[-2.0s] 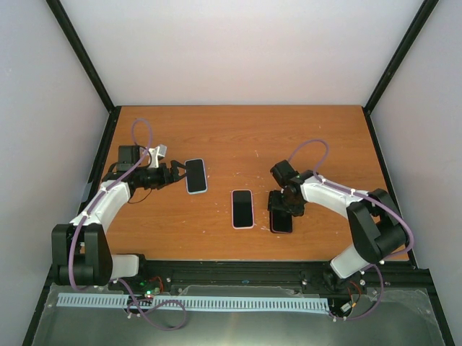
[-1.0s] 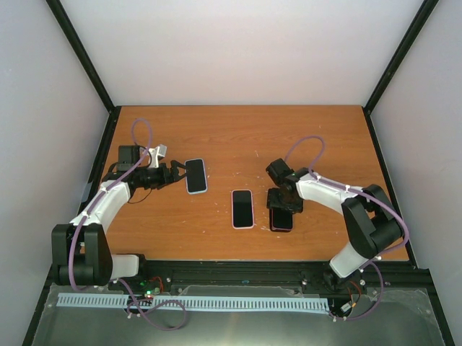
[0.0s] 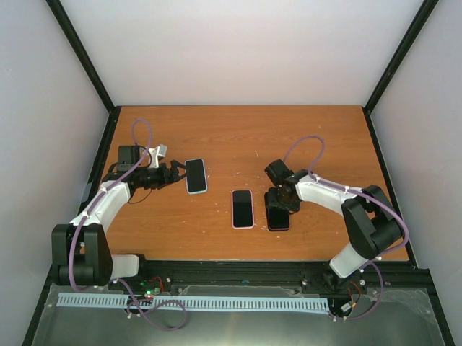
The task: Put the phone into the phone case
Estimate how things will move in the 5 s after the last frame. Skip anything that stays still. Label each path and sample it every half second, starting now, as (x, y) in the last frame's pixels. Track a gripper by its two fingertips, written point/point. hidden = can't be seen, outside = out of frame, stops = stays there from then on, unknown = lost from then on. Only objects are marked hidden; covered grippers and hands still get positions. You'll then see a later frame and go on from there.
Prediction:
robot's left gripper: (176, 177)/(191, 170) (199, 181)/(209, 178) (229, 190)/(238, 187) (246, 194)/(254, 191) (257, 197)/(264, 194) (260, 197)/(266, 195) (263, 194)/(268, 192) (263, 194)/(269, 192) (262, 197)/(268, 196) (257, 202)/(264, 201) (259, 206)/(265, 204)
robot's right gripper: (272, 203)/(288, 206) (277, 203)/(293, 205) (284, 208)/(294, 210) (282, 207)/(290, 209) (282, 207)/(288, 208) (279, 206)/(284, 208) (277, 207)/(282, 208) (278, 206)/(282, 208) (280, 207)/(293, 212) (273, 205)/(287, 213) (271, 203)/(281, 210)

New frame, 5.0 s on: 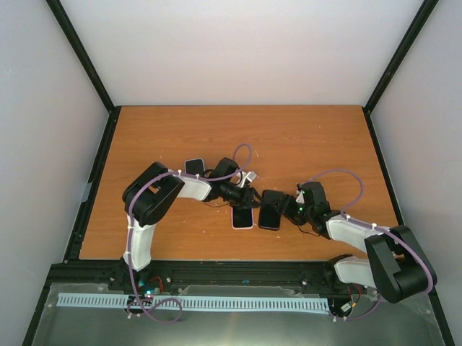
dark phone with magenta edge: (271, 209) (269, 208) (266, 205) (265, 204) (265, 204) (266, 206) (263, 206) stops
black phone case: (271, 210) (268, 209) (266, 206) (265, 205) (265, 206) (266, 207) (263, 207) stops
robot's left gripper: (259, 206)/(265, 204) (258, 207)/(265, 205) (256, 207)/(264, 205) (257, 208)/(264, 206) (256, 207)/(263, 205) (251, 202)/(259, 200) (251, 202)/(258, 200) stops
robot's right gripper: (271, 203)/(281, 210) (270, 200)/(279, 208) (269, 192)/(275, 201) (267, 193)/(273, 200) (270, 196)/(275, 201) (273, 205)/(282, 211) (265, 202)/(273, 207) (265, 202)/(271, 209) (266, 197)/(271, 205) (262, 196)/(266, 203) (263, 199)/(265, 203)

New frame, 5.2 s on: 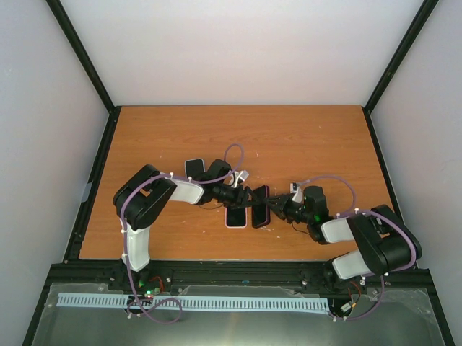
dark phone with magenta edge: (261, 206) (262, 206) (263, 206) (262, 199) (253, 188) (249, 185) (250, 185) (251, 184) (250, 186) (248, 192) (252, 198)
black phone case: (261, 207) (262, 207) (263, 207) (262, 200) (253, 188) (249, 186) (250, 185) (251, 184) (250, 186) (248, 192) (252, 198)
robot's left gripper: (252, 205)/(260, 203) (252, 205)/(260, 203) (250, 202)/(259, 199) (234, 175)/(245, 172) (236, 187)/(240, 184) (241, 188)/(241, 187) (242, 188)/(242, 188) (243, 185)/(243, 184) (242, 190)/(242, 189) (241, 194)/(242, 194) (239, 197)/(244, 196)
robot's right gripper: (264, 200)/(266, 202) (267, 202)/(270, 204) (270, 201)/(271, 202) (268, 194)/(269, 195) (261, 181)/(261, 182) (255, 180)/(255, 181) (257, 189)/(258, 195) (259, 199)/(259, 199) (260, 196)/(264, 201) (256, 193)/(262, 197) (257, 197)/(258, 197)

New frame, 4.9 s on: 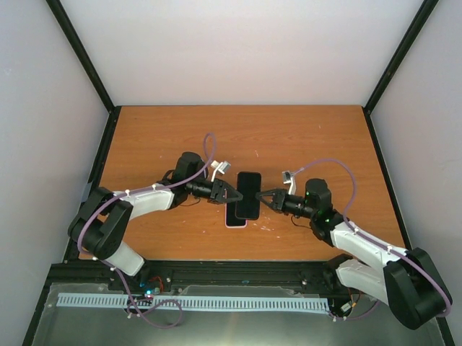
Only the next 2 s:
dark phone with magenta edge: (248, 195) (261, 204) (267, 208) stops
black phone case: (248, 195) (261, 204) (267, 208) stops
robot's left gripper: (241, 198)/(243, 197) (228, 185)/(242, 184) (209, 176)/(229, 176) (198, 170)/(220, 171) (182, 157)/(206, 156)
robot's right gripper: (257, 195)/(257, 196) (269, 199)/(270, 200) (273, 204)/(276, 205) (273, 191)/(294, 200) (290, 170)/(314, 178)

